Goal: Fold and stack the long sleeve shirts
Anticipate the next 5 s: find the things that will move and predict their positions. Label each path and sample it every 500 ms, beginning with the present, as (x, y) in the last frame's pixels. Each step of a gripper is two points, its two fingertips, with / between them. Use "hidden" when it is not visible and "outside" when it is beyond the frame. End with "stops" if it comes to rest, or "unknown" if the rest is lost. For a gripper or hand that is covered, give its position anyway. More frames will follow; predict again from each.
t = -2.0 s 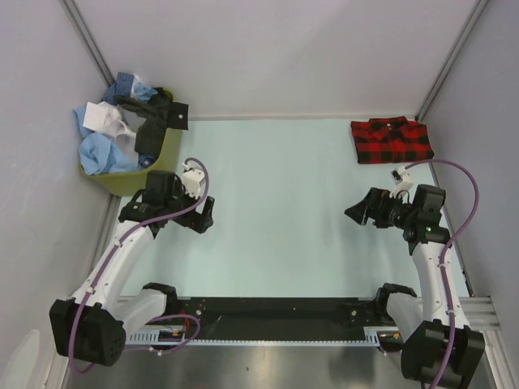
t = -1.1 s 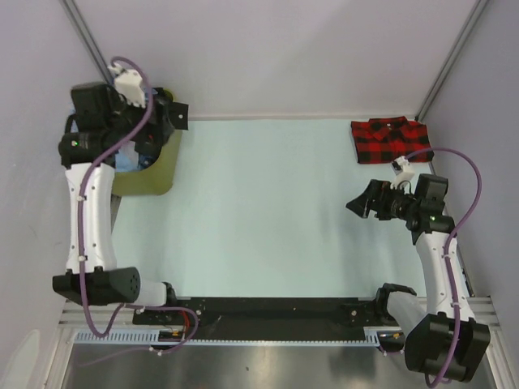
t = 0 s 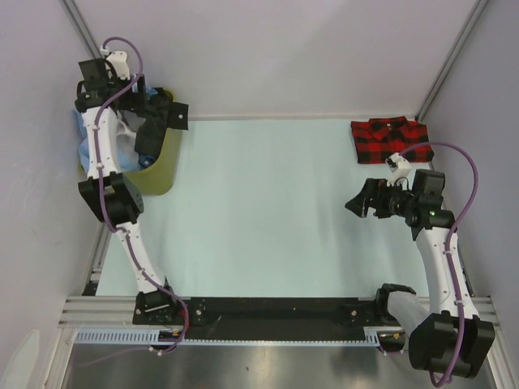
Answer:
dark pinstriped shirt: (151, 122) (151, 122) (150, 120) (148, 105) (140, 89) (135, 86) (174, 130) (249, 146) (343, 146) (345, 171) (319, 205)
grey shirt: (133, 122) (133, 122) (133, 122) (125, 119) (118, 117) (109, 120) hidden hidden (146, 139) stops
robot's left gripper: (122, 100)/(146, 101) (124, 105)/(140, 106) (129, 92)/(129, 92) (116, 66)/(116, 66) (74, 24)/(74, 24) outside outside outside (390, 20)/(390, 20) (312, 7)/(312, 7) (302, 111)/(306, 118)

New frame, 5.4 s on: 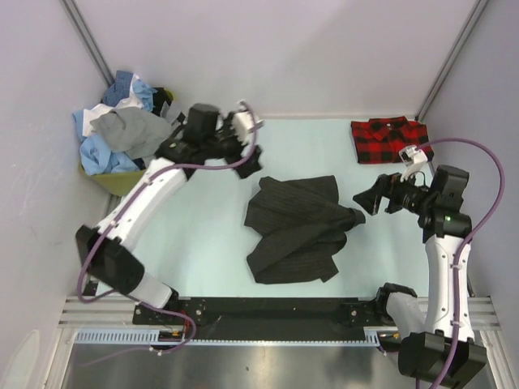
dark pinstriped shirt: (300, 229) (298, 229) (298, 227) (297, 229) (289, 213) (280, 199) (277, 238) (272, 245) (272, 244) (272, 243) (268, 255)
robot's left gripper: (249, 145)/(264, 167) (248, 249)/(250, 277) (257, 258)/(258, 261) (247, 216)/(250, 238) (248, 193)/(248, 193) (245, 204)/(245, 205) (231, 209)/(237, 225) (246, 169)/(259, 178) (256, 185)/(261, 187) (281, 163)/(281, 163) (258, 240)/(254, 262)
robot's right gripper: (355, 197)/(375, 190) (334, 221)/(347, 202) (331, 221)/(342, 205) (327, 214)/(341, 205) (324, 182)/(324, 182) (339, 174)/(340, 173) (358, 204)/(367, 196) (325, 178)/(334, 175) (346, 180)/(357, 178) (353, 179)/(364, 178) (355, 193)/(365, 190)

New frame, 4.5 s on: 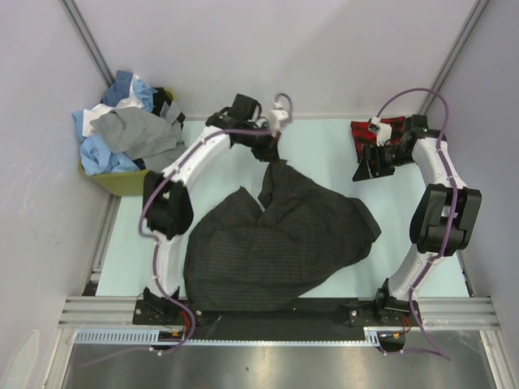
dark pinstriped shirt: (272, 243) (268, 255) (269, 254) (270, 252) (272, 239) (273, 231) (274, 231) (274, 230) (274, 230) (275, 230) (279, 237)
robot's left gripper: (281, 163)/(281, 163) (258, 240)/(254, 262) (287, 202)/(298, 214) (313, 186)/(313, 186) (294, 90)/(294, 90) (288, 67)/(288, 67) (282, 62)/(282, 62) (283, 62)/(283, 62) (284, 65)/(284, 65) (280, 63)/(280, 63) (296, 185)/(292, 206)
robot's right gripper: (353, 179)/(364, 178) (355, 193)/(365, 190) (351, 204)/(361, 200) (359, 205)/(375, 194) (342, 190)/(356, 175) (329, 173)/(339, 157) (316, 162)/(321, 155) (304, 173)/(308, 168) (298, 170)/(299, 168) (305, 166)/(305, 166) (321, 155)/(321, 155)

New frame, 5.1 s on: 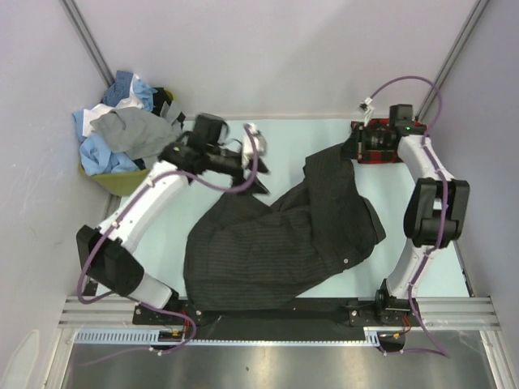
dark pinstriped shirt: (280, 239) (277, 243) (277, 245) (278, 237) (283, 202) (294, 172) (306, 172) (301, 185) (277, 215) (277, 218) (281, 214)
robot's left gripper: (270, 174)/(271, 193) (241, 173)/(246, 185) (243, 176)/(243, 187) (237, 190)/(237, 190) (206, 129)/(206, 129) (196, 103)/(196, 103) (142, 101)/(142, 101) (65, 83)/(65, 83) (183, 114)/(183, 114) (205, 137)/(205, 137) (203, 120)/(214, 127)
robot's right gripper: (331, 155)/(331, 155) (343, 174)/(343, 174) (348, 187)/(348, 187) (352, 187)/(352, 187) (368, 153)/(368, 153) (389, 114)/(389, 114) (454, 114)/(454, 114) outside (397, 108)/(397, 108) (355, 144)/(355, 144) (347, 129)/(362, 120)

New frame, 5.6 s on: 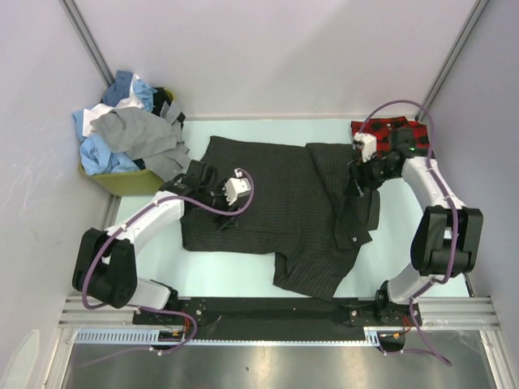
dark pinstriped shirt: (285, 210) (285, 210) (285, 210) (286, 210) (286, 210) (286, 208) (286, 206) (286, 202) (283, 190) (283, 183) (283, 183)
robot's left gripper: (230, 209)/(237, 226) (214, 234)/(217, 252) (214, 249)/(214, 251) (226, 246)/(224, 260) (263, 247)/(259, 266) (262, 243)/(260, 262) (283, 256)/(277, 275) (293, 282)/(286, 294) (314, 217)/(314, 217) (273, 175)/(283, 181) (242, 177)/(253, 186)
robot's right gripper: (345, 193)/(357, 186) (342, 214)/(353, 212) (350, 216)/(357, 215) (354, 195)/(362, 192) (340, 214)/(352, 212) (327, 174)/(327, 174) (329, 141)/(337, 140) (343, 195)/(349, 193) (354, 185)/(362, 183) (345, 191)/(353, 191) (317, 218)/(324, 219)

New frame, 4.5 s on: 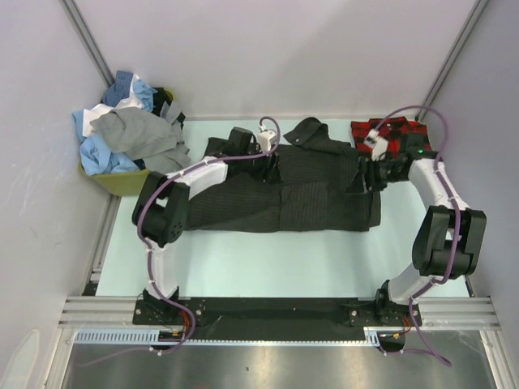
robot's left gripper: (273, 175)/(283, 181) (242, 177)/(253, 186) (234, 189)/(246, 200) (230, 192)/(242, 203) (218, 200)/(228, 212) (203, 225)/(206, 240) (205, 200)/(208, 216) (208, 202)/(208, 214) (200, 220)/(200, 220) (198, 216)/(198, 216) (204, 191)/(204, 193)
robot's right gripper: (345, 191)/(352, 191) (317, 218)/(324, 219) (322, 228)/(331, 231) (314, 229)/(315, 230) (330, 209)/(330, 209) (347, 207)/(347, 207) (361, 219)/(361, 219) (365, 219)/(365, 219) (374, 217)/(374, 217) (371, 196)/(371, 196) (341, 160)/(341, 160)

